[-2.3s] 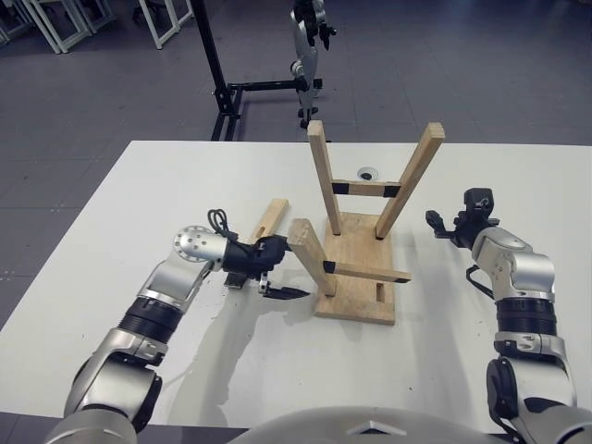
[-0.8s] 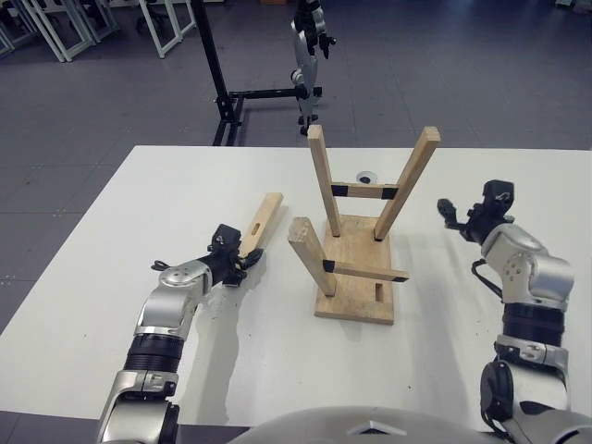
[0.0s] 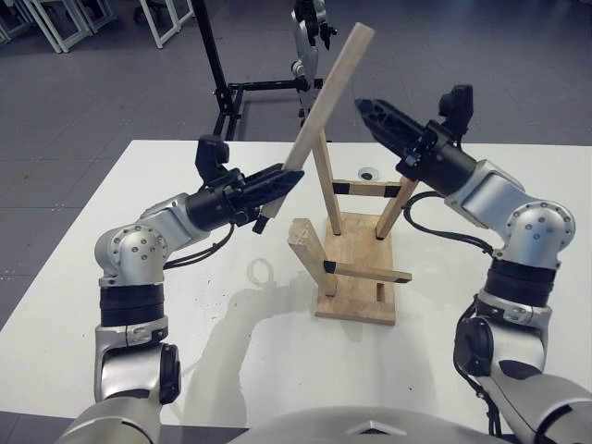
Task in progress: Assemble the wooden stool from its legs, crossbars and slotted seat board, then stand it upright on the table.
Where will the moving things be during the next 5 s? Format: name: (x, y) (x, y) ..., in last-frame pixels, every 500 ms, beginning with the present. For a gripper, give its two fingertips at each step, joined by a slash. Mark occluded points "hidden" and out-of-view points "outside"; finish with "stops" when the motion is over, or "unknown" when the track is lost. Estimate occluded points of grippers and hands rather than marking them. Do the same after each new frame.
wooden stool frame: (357, 231) (357, 231) (357, 231) (357, 231) (357, 231) (357, 231) (356, 231) (354, 232) (350, 233) (342, 233) (339, 233)
wooden stool leg: (314, 127) (323, 154) (339, 142) (339, 140) (340, 137) (355, 134) (417, 137) (428, 190) (437, 239) (435, 267) (444, 287)
left gripper: (289, 165)/(304, 173) (290, 187)/(303, 201) (306, 177)/(315, 192) (308, 174)/(318, 189) (310, 167)/(315, 181) (305, 156)/(294, 176) (287, 206)/(303, 246) (299, 248)/(323, 279) (305, 280)/(334, 304) (283, 277)/(310, 299) (275, 276)/(301, 297)
right gripper: (355, 100)/(376, 101) (333, 171)/(340, 160) (308, 154)/(317, 145) (306, 147)/(317, 141) (306, 141)/(318, 136) (323, 135)/(335, 132) (380, 141)/(394, 137) (392, 204)/(399, 191) (401, 259)/(403, 239) (396, 284)/(401, 261) (403, 298)/(410, 273)

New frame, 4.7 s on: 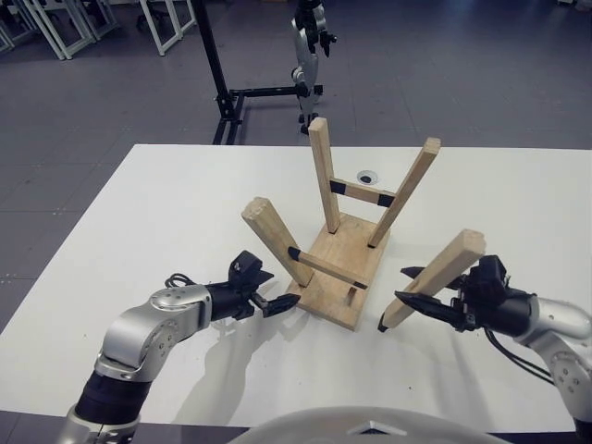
wooden stool frame: (339, 233) (339, 233) (339, 233) (338, 232) (336, 231) (333, 228) (329, 224) (324, 220) (322, 217) stops
wooden stool leg: (434, 278) (450, 292) (426, 277) (413, 277) (400, 277) (393, 269) (389, 255) (383, 248) (377, 250) stops
left gripper: (275, 276)/(301, 297) (276, 277)/(302, 298) (276, 277)/(302, 298) (279, 278)/(305, 298) (283, 278)/(308, 299) (284, 278)/(311, 298) (285, 276)/(312, 297) (286, 276)/(313, 296) (275, 249)/(303, 275) (226, 171)/(258, 215) (300, 173)/(298, 234)
right gripper: (394, 293)/(400, 270) (409, 301)/(416, 276) (379, 290)/(387, 262) (370, 289)/(377, 262) (360, 288)/(368, 262) (355, 281)/(363, 256) (354, 271)/(360, 247) (351, 267)/(355, 242) (346, 266)/(350, 242) stops

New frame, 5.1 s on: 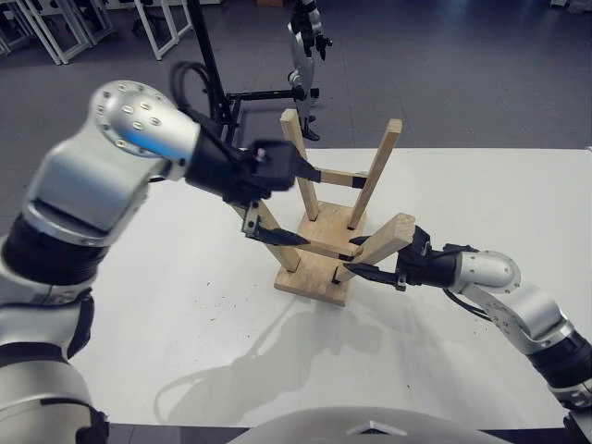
wooden stool frame: (321, 216) (319, 216) (319, 216) (318, 214) (315, 212) (311, 210) (309, 209) (308, 210) stops
wooden stool leg: (375, 249) (373, 249) (373, 249) (370, 246) (366, 242) (361, 238) (358, 236) (357, 236) (356, 236) (354, 224) (356, 227)
left gripper: (321, 178)/(311, 242) (364, 238)/(346, 266) (344, 244)/(338, 262) (345, 242)/(339, 258) (344, 238)/(338, 253) (342, 233)/(336, 248) (340, 232)/(335, 247) (340, 233)/(334, 248) (340, 235)/(334, 249) (343, 223)/(338, 239) (372, 146)/(370, 180)
right gripper: (343, 265)/(348, 241) (341, 265)/(347, 241) (341, 265)/(347, 241) (339, 262)/(345, 239) (336, 259)/(342, 236) (333, 256)/(338, 232) (331, 255)/(336, 231) (330, 255)/(335, 231) (329, 255)/(334, 231) (330, 244)/(332, 222) (332, 248)/(333, 225)

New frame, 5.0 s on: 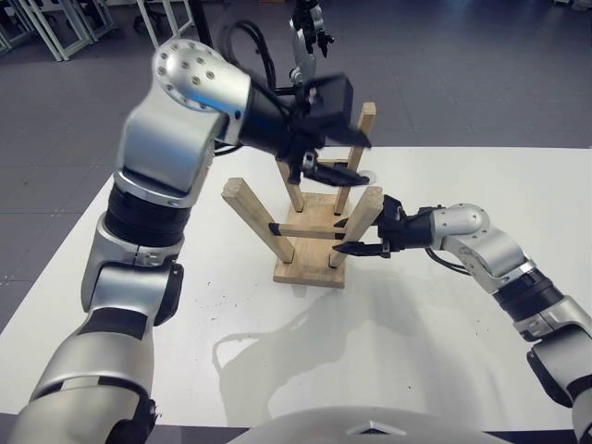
wooden stool frame: (306, 205) (313, 205) (324, 219) (324, 213) (329, 202) (332, 196) (332, 196) (332, 195) (339, 189) (345, 188) (350, 189)
wooden stool leg: (356, 227) (362, 232) (383, 245) (374, 242) (379, 228) (385, 220) (384, 223) (379, 225) (367, 219) (374, 215) (395, 210)
left gripper: (372, 146)/(370, 180) (113, 148)/(163, 142) (252, 218)/(294, 226) (249, 217)/(291, 223) (248, 219)/(290, 225) (248, 222)/(290, 228) (247, 225)/(290, 230) (232, 219)/(276, 223) (161, 184)/(210, 185) (147, 175)/(199, 173) (173, 182)/(224, 180)
right gripper: (332, 248)/(333, 225) (336, 253)/(339, 230) (356, 267)/(355, 243) (348, 262)/(350, 239) (358, 243)/(366, 212) (387, 148)/(411, 130) (397, 117)/(427, 114) (376, 160)/(402, 157) (293, 213)/(311, 186) (307, 192)/(323, 166) (387, 123)/(405, 116)

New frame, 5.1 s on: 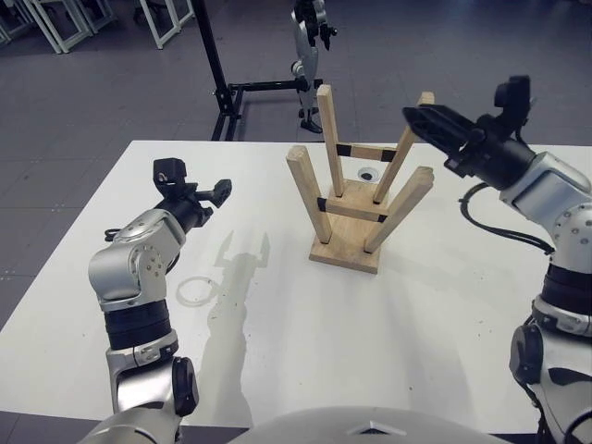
wooden stool frame: (352, 190) (323, 192) (318, 192) (323, 183) (323, 183) (326, 206) (330, 234) (337, 253) (345, 255) (346, 251) (348, 248)
wooden stool leg: (400, 209) (310, 218) (271, 209) (271, 190) (271, 190) (267, 210) (262, 235) (265, 240) (278, 219) (287, 211) (296, 203)
left gripper: (178, 183)/(228, 181) (175, 183)/(227, 181) (126, 154)/(170, 162) (259, 186)/(276, 229) (255, 175)/(270, 218) (265, 190)/(273, 223) (278, 210)/(277, 233) (288, 209)/(283, 212) (289, 186)/(287, 168) (269, 213)/(269, 216) (248, 241)/(251, 264)
right gripper: (402, 109)/(422, 105) (314, 226)/(333, 199) (387, 266)/(396, 234) (393, 192)/(409, 157) (376, 197)/(392, 157) (374, 208)/(383, 177) (375, 220)/(375, 202) (376, 206)/(372, 207) (384, 173)/(381, 193) (414, 228)/(410, 229) (443, 284)/(440, 264)

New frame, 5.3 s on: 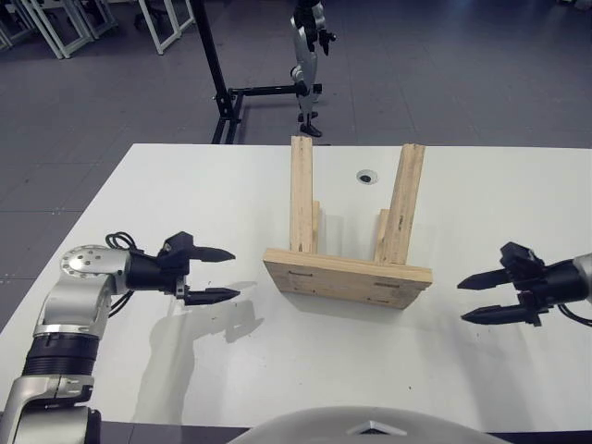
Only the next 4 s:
wooden stool frame: (350, 246) (346, 246) (345, 238) (347, 225) (350, 214) stops
wooden stool leg: (302, 199) (296, 202) (291, 220) (287, 247) (288, 267) (290, 262) stops
left gripper: (236, 257)/(240, 292) (276, 266)/(284, 293) (287, 251)/(297, 264) (279, 221)/(289, 216) (278, 199)/(289, 179) (260, 210)/(266, 169) (214, 176)/(221, 158) (209, 177)/(234, 173) (215, 187)/(257, 189)
right gripper: (461, 317)/(457, 286) (404, 301)/(407, 277) (383, 259)/(390, 248) (387, 200)/(393, 207) (393, 154)/(399, 177) (421, 151)/(430, 203) (469, 149)/(460, 191) (443, 171)/(458, 190) (407, 192)/(450, 192)

